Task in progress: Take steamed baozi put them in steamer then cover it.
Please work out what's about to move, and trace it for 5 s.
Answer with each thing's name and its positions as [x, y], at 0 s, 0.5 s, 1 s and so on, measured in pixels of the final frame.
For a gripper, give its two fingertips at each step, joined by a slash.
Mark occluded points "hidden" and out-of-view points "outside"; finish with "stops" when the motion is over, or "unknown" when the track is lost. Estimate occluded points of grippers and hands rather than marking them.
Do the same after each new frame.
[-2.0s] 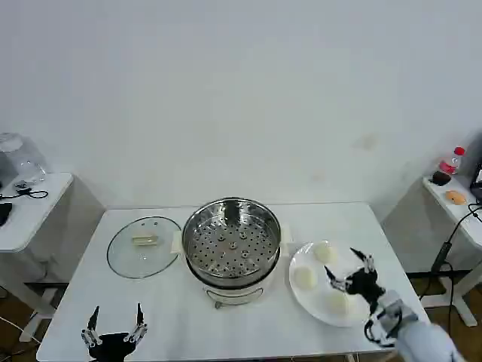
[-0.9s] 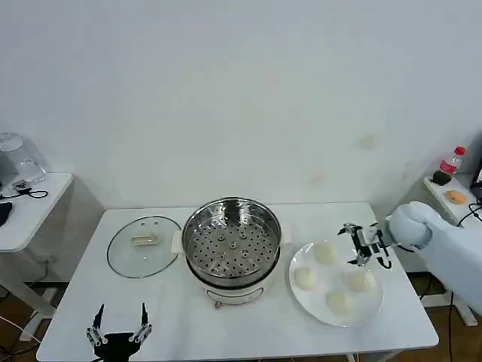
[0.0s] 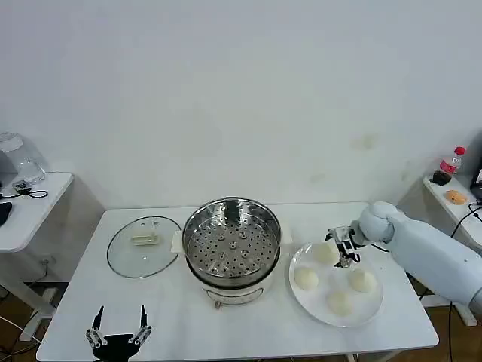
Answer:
white baozi: [325, 253] [325, 253] [325, 241] [311, 207] [274, 188] [234, 207] [225, 217] [226, 220] stops
robot's left gripper: [109, 303]/[144, 302] [108, 302]/[143, 301] [107, 303]/[142, 301] [106, 302]/[142, 300] [98, 301]/[135, 299] [89, 302]/[127, 299] [89, 304]/[127, 300] [88, 304]/[126, 300] [90, 303]/[128, 299] [94, 294]/[131, 292] [102, 284]/[138, 285]
robot's right gripper: [330, 267]/[323, 245] [326, 264]/[321, 248] [328, 252]/[322, 235] [305, 205]/[299, 188] [258, 198]/[248, 181] [232, 223]/[217, 210] [235, 228]/[218, 220] [235, 230]/[215, 221] [239, 221]/[217, 210] [296, 202]/[279, 182] [328, 244]/[315, 221]

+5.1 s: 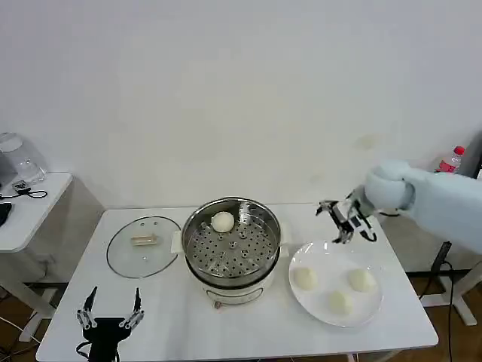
white baozi: [305, 278] [305, 278] [305, 278] [305, 278] [305, 276] [306, 250] [306, 210] [259, 205] [234, 219] [217, 235] [207, 244]
robot's left gripper: [102, 284]/[138, 285] [102, 285]/[138, 286] [102, 285]/[138, 286] [104, 286]/[139, 287] [104, 287]/[140, 287] [105, 283]/[141, 284] [104, 280]/[141, 281] [93, 272]/[131, 272] [83, 268]/[122, 267] stops
robot's right gripper: [328, 252]/[315, 229] [323, 283]/[312, 259] [315, 292]/[305, 269] [309, 293]/[300, 270] [307, 289]/[301, 274] [318, 263]/[312, 248] [306, 216]/[301, 199] [250, 218]/[244, 201] [215, 248]/[209, 231] [207, 255]/[202, 239] [207, 258]/[200, 234]

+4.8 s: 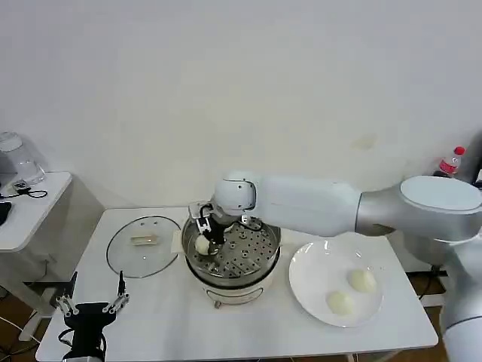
white baozi: [340, 302] [340, 302] [340, 302] [340, 302] [340, 302] [340, 302] [340, 302] [341, 302] [323, 257] [306, 213] [256, 219]
robot's left gripper: [82, 269]/[121, 268] [82, 268]/[122, 267] [87, 265]/[126, 265] [96, 265]/[134, 266] [99, 270]/[135, 271] [97, 272]/[133, 273] [96, 272]/[133, 273] [96, 272]/[133, 272] [94, 269]/[131, 269] [91, 265]/[129, 265] [80, 264]/[120, 263]
robot's right gripper: [206, 258]/[199, 237] [208, 250]/[201, 225] [264, 226]/[255, 200] [337, 253]/[325, 228] [363, 301]/[350, 274] [354, 318]/[341, 291] [346, 318]/[336, 294] [345, 314]/[337, 295] [341, 271]/[334, 252] [311, 219]/[304, 199] [255, 231]/[243, 212]

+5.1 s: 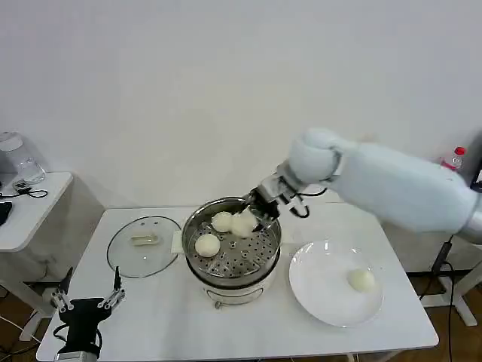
white baozi: [244, 223] [229, 254] [233, 261] stops
white baozi: [361, 280] [361, 280] [361, 280] [361, 280] [361, 280] [361, 280] [361, 280] [361, 280] [361, 280] [361, 279] [355, 268]
robot's left gripper: [78, 264]/[117, 263] [76, 266]/[116, 265] [77, 266]/[117, 264] [78, 266]/[118, 264] [79, 263]/[119, 262] [85, 258]/[124, 258] [91, 256]/[129, 257] [94, 260]/[131, 260] stops
robot's right gripper: [247, 239]/[234, 222] [237, 264]/[221, 251] [243, 270]/[226, 258] [248, 272]/[225, 257] [251, 246]/[230, 227] [310, 223]/[299, 199] [360, 258]/[353, 232] [370, 290]/[363, 264] [368, 295]/[362, 270] [365, 293]/[361, 274] [360, 283]/[356, 264]

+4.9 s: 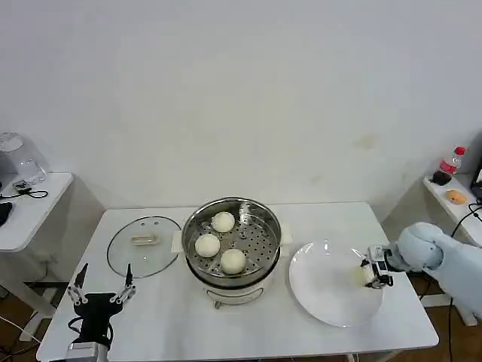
white baozi: [361, 276] [334, 238] [307, 199] [261, 209] [250, 226] [249, 232] stops
robot's left gripper: [92, 261]/[129, 261] [89, 259]/[127, 259] [86, 254]/[124, 254] [83, 253]/[121, 252] [82, 253]/[121, 252] [82, 253]/[121, 252] [83, 254]/[122, 253] [84, 252]/[122, 251] [87, 254]/[124, 257] [111, 255]/[134, 269] [129, 242]/[140, 259]
robot's right gripper: [363, 288]/[359, 269] [345, 249]/[343, 230] [306, 211]/[304, 191] [262, 221]/[260, 201] [250, 238]/[248, 219] [249, 243]/[248, 224] [251, 241]/[249, 217] [254, 219]/[257, 193] [262, 174]/[281, 149] [351, 205]/[381, 195] [387, 246]/[420, 240]

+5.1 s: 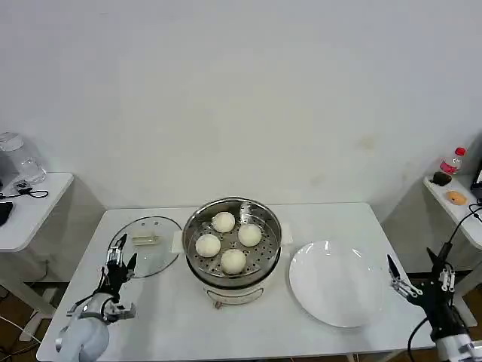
glass lid with cream handle: [145, 247] [145, 247] [145, 247] [145, 246] [145, 244] [141, 244] [115, 246] [123, 240] [140, 232] [186, 232] [218, 230]
robot's left gripper: [131, 239]/[140, 255] [138, 228]/[144, 244] [142, 220]/[147, 237] [142, 216]/[146, 232] [144, 225]/[144, 225] [143, 226]/[143, 226] [121, 229]/[121, 229] [94, 220]/[94, 220] [132, 209]/[132, 209] [182, 208]/[182, 208] [216, 206]/[216, 206]
robot's right gripper: [391, 250]/[425, 245] [403, 258]/[438, 254] [406, 263]/[442, 259] [411, 266]/[447, 263] [411, 266]/[447, 263] [411, 265]/[447, 262] [403, 262]/[439, 258] [394, 262]/[429, 257] [386, 266]/[421, 261] [377, 272]/[411, 266] [369, 276]/[401, 269]

